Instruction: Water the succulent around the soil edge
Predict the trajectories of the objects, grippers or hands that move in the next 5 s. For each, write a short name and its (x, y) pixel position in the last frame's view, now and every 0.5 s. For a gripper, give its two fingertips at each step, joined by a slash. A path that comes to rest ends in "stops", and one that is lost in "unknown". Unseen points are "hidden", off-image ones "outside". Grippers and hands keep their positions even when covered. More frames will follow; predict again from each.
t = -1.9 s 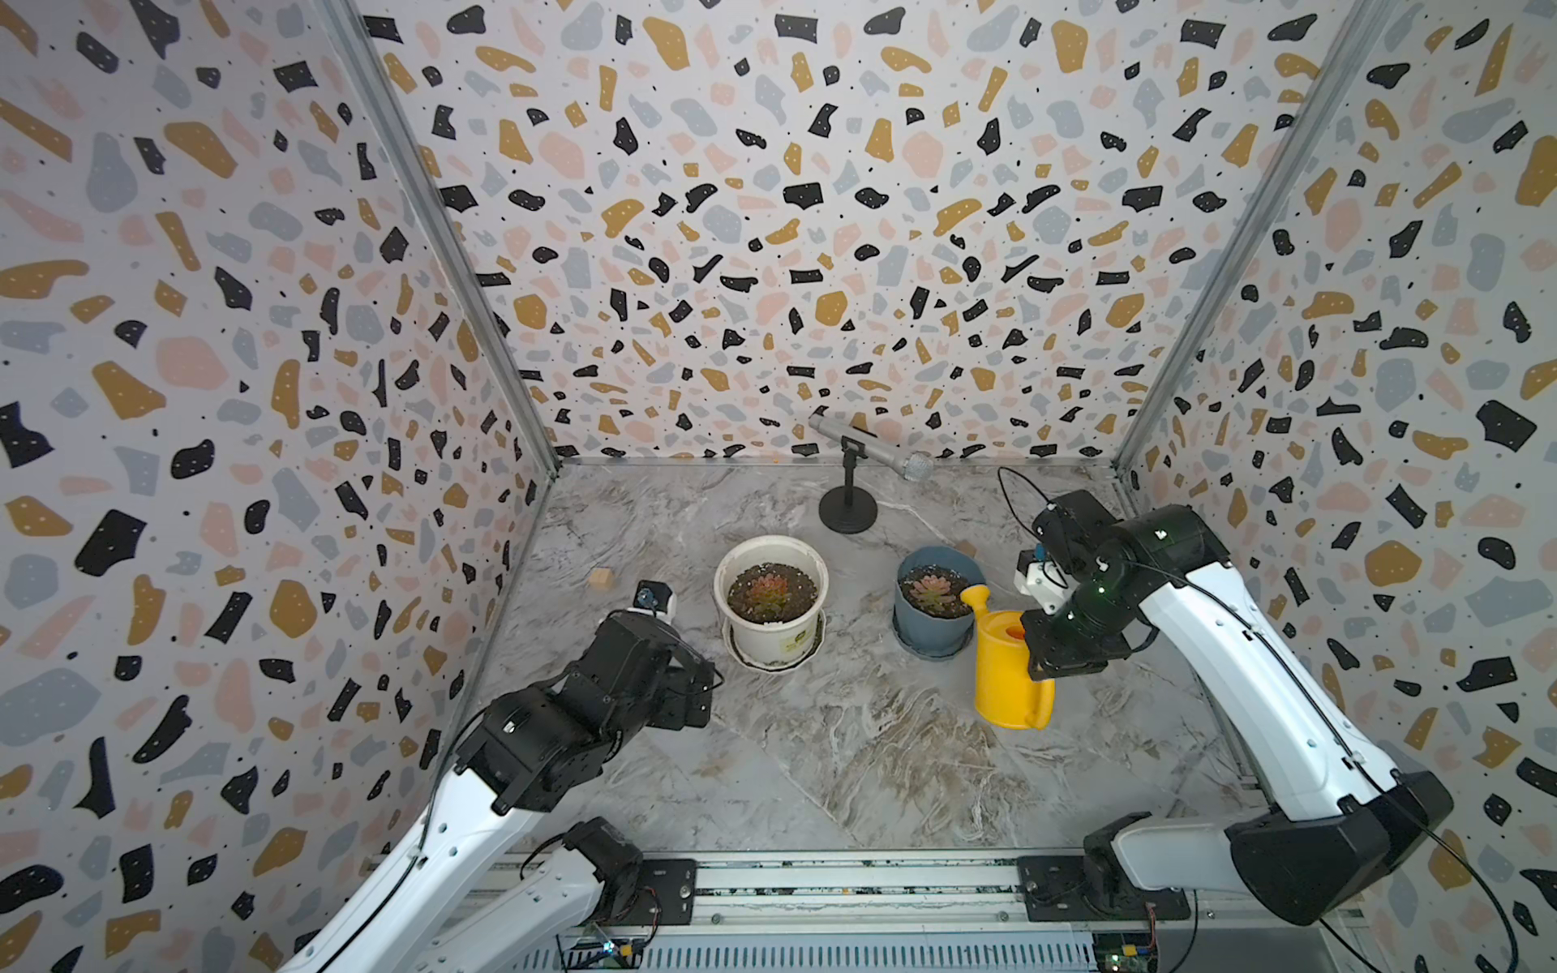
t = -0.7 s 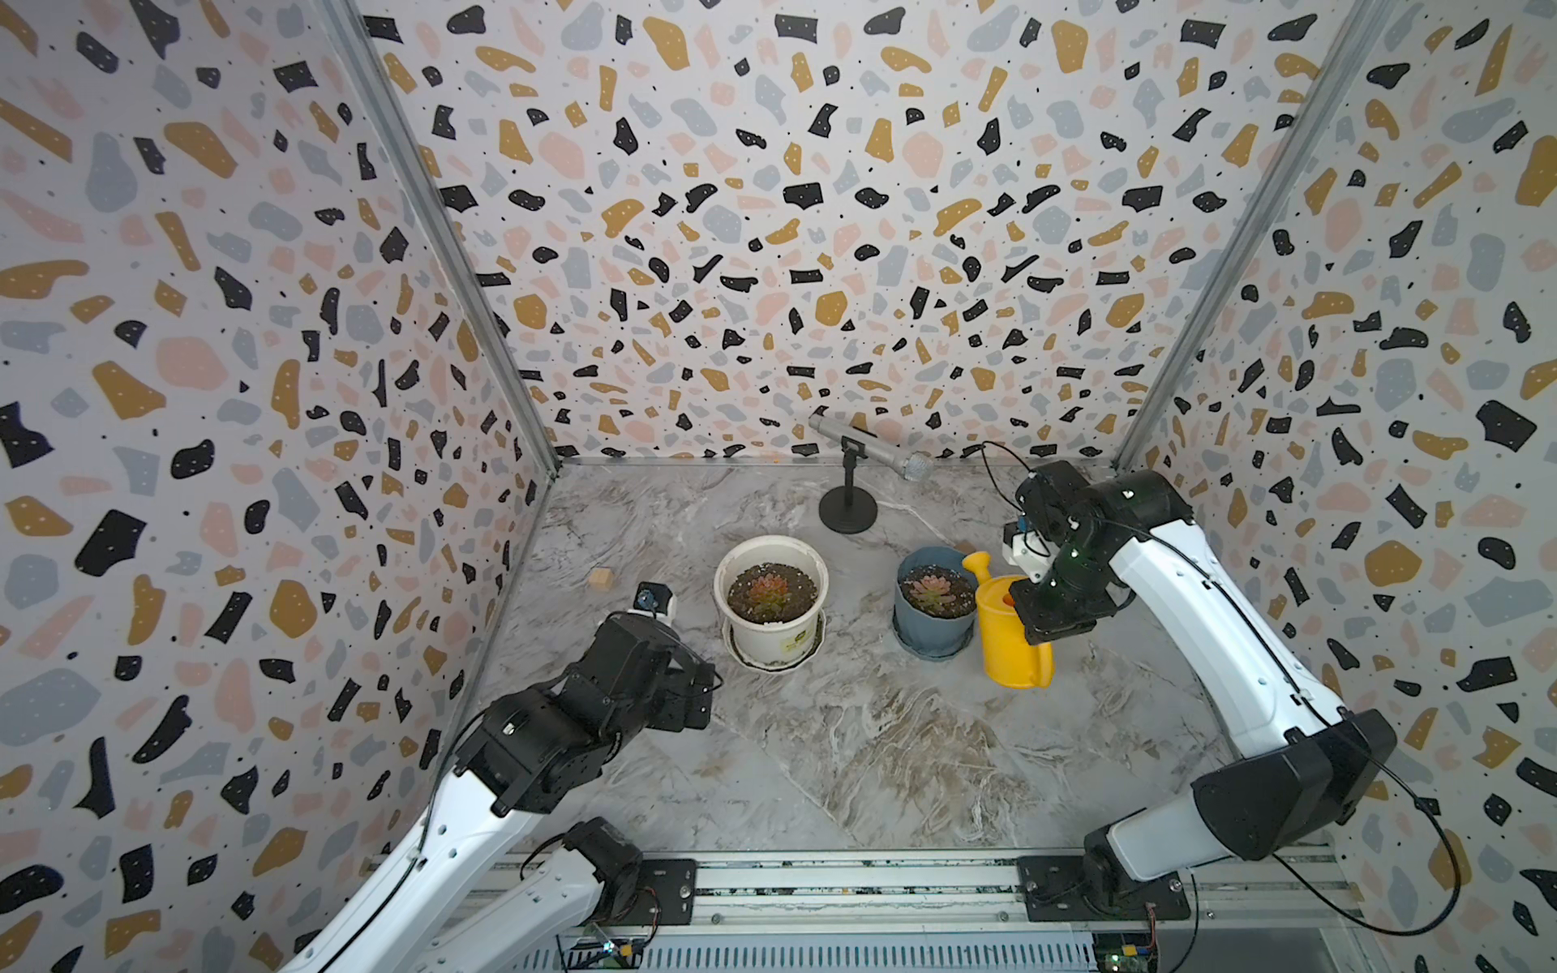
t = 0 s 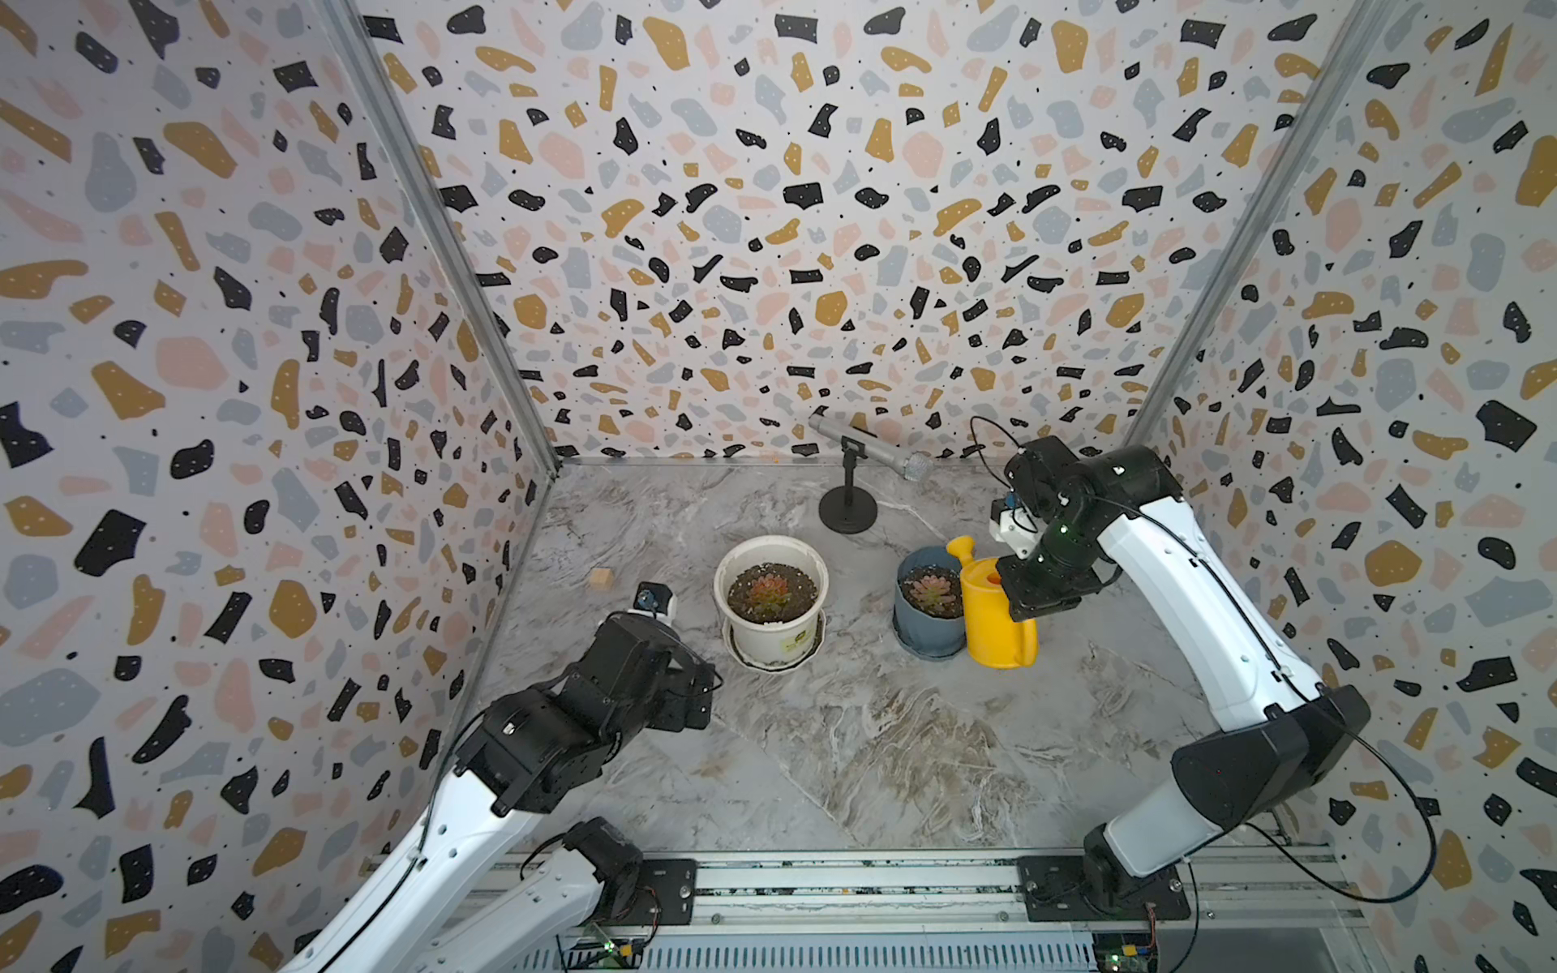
yellow watering can: (995, 608) (979, 596) (973, 599) (961, 606) (958, 620) (970, 643) (981, 665) (970, 686) (927, 705) (895, 722) (897, 700)
robot's right gripper: (1011, 618)/(1022, 615) (993, 604)/(1004, 600) (987, 607)/(998, 603) (976, 613)/(987, 609) (979, 629)/(990, 624) (994, 666)/(1005, 661) (1022, 685)/(1033, 680) (1003, 720)/(1012, 715) (965, 738)/(972, 732) (930, 750)/(937, 743) (922, 732)/(930, 725)

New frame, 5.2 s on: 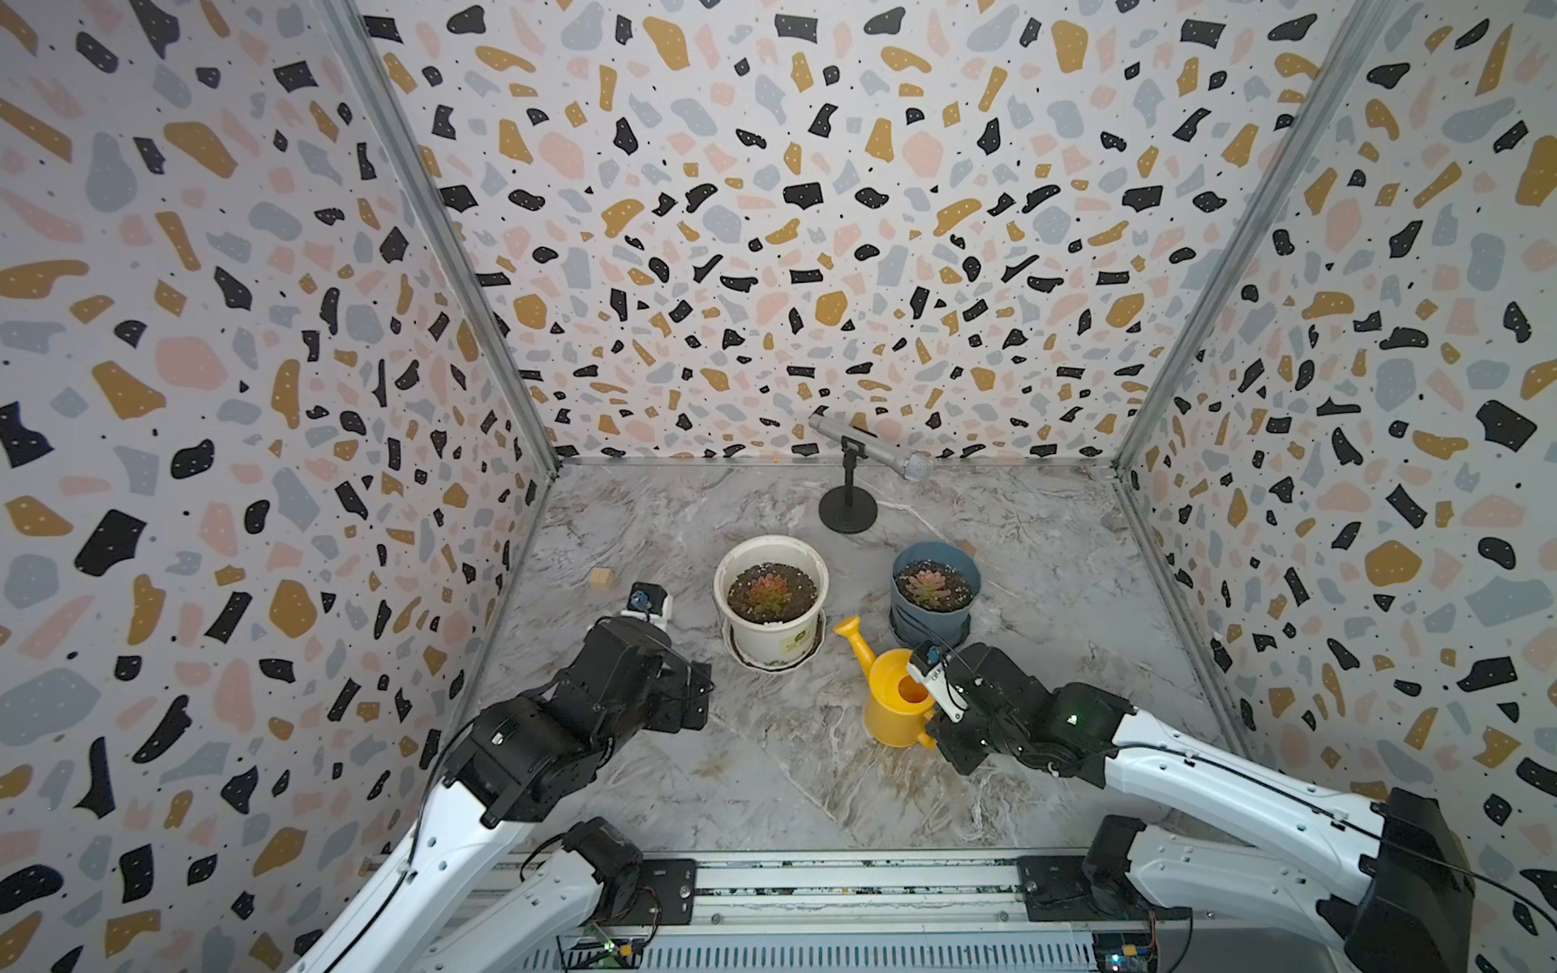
robot's left gripper: (632, 662)/(707, 673) (632, 662)/(707, 673) (619, 662)/(696, 671) (574, 663)/(655, 666) (568, 652)/(651, 655) (571, 600)/(647, 588) (579, 610)/(644, 598) (590, 616)/(655, 604) (622, 608)/(686, 608) stops
robot's right gripper: (929, 729)/(938, 721) (940, 722)/(960, 706) (975, 672)/(1021, 654) (1068, 605)/(1133, 627) (1081, 629)/(1146, 661) (1083, 622)/(1149, 647) (1047, 606)/(1113, 616) (1036, 612)/(1101, 616) stops

